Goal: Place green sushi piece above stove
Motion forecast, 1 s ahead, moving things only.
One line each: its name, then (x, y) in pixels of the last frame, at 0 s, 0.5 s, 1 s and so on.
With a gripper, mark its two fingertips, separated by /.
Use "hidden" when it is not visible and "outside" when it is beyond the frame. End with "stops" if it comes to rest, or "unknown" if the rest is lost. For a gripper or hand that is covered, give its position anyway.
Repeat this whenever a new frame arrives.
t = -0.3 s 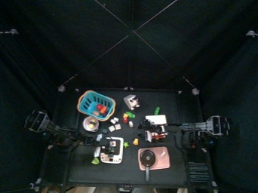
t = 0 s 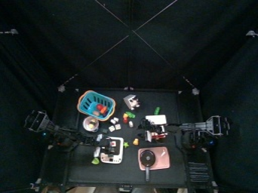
robot's left gripper: (112, 147)/(110, 153) (116, 133)/(115, 139) (115, 131)/(116, 136)

